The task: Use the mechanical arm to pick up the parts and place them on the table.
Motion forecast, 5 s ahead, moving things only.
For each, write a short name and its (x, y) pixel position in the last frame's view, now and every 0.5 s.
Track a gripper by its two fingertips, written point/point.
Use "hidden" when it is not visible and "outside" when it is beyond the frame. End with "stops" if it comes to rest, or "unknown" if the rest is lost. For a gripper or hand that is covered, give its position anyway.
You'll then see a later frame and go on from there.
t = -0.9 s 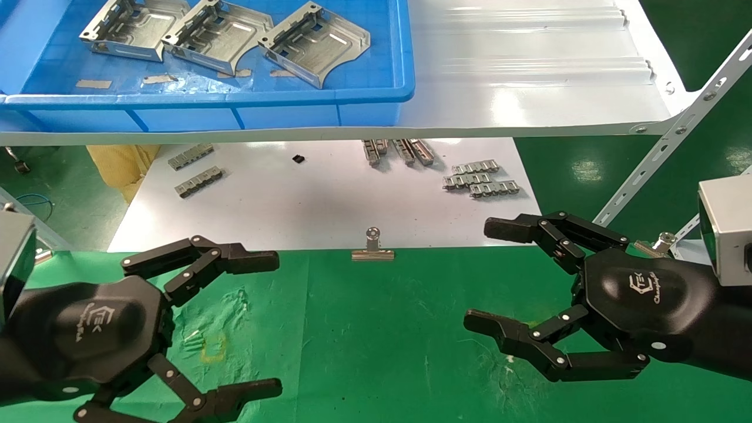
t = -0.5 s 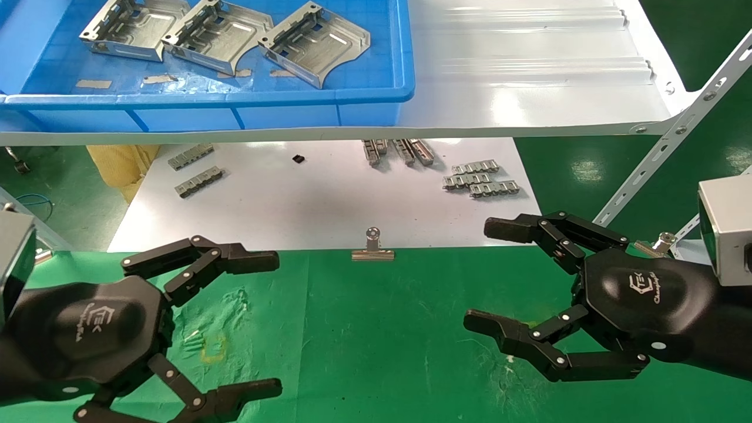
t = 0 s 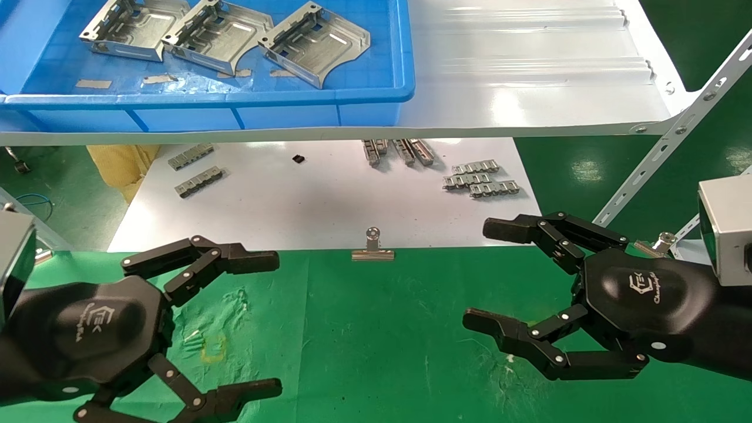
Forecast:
stamped metal bracket: (136, 26) (136, 26) (136, 26) (136, 26) (136, 26) (136, 26) (136, 26) (137, 27) (139, 20) hidden (277, 135)
left gripper: (278, 261)/(281, 387) (257, 123)/(283, 202) (232, 13)/(273, 52) (196, 12)/(219, 40) (160, 12)/(164, 28) (138, 15)/(128, 24) (134, 26)/(119, 35) (121, 22)/(116, 29) (117, 15)/(113, 22) outside (289, 78)/(294, 87)
right gripper: (483, 227)/(463, 318) (471, 237)/(457, 299) (462, 247)/(453, 283) (460, 251)/(454, 277) (459, 256)/(455, 271) stops

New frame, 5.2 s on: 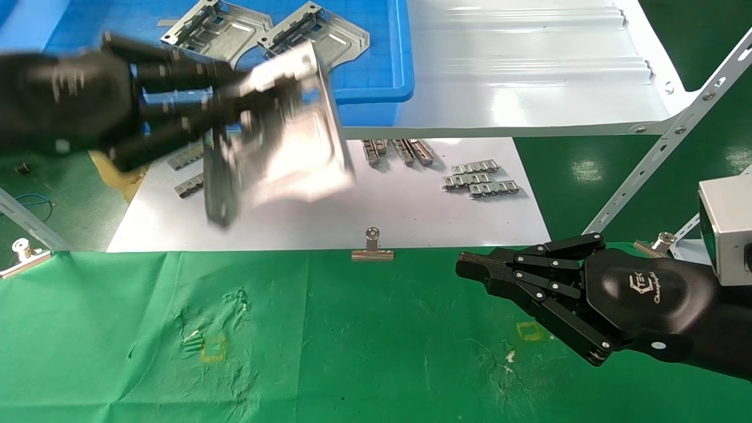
stamped metal bracket: (277, 135) (247, 241) (216, 347) (208, 356) stops
left gripper: (289, 78)/(294, 87) (258, 189)/(260, 201) (227, 301)/(226, 315) (219, 314)/(217, 328) (219, 314)/(219, 328) (222, 298)/(222, 337) (244, 282)/(242, 359) (256, 270)/(257, 364) (264, 266)/(266, 373) (273, 263)/(275, 382) (278, 261)/(281, 388)
right gripper: (458, 258)/(456, 268) (458, 258)/(456, 268) (458, 258)/(456, 268) (458, 258)/(456, 268) (458, 258)/(456, 268) (458, 258)/(456, 268) (458, 257)/(455, 270) (461, 249)/(453, 281) (470, 240)/(457, 296) (479, 232)/(462, 310) (484, 227)/(464, 318)

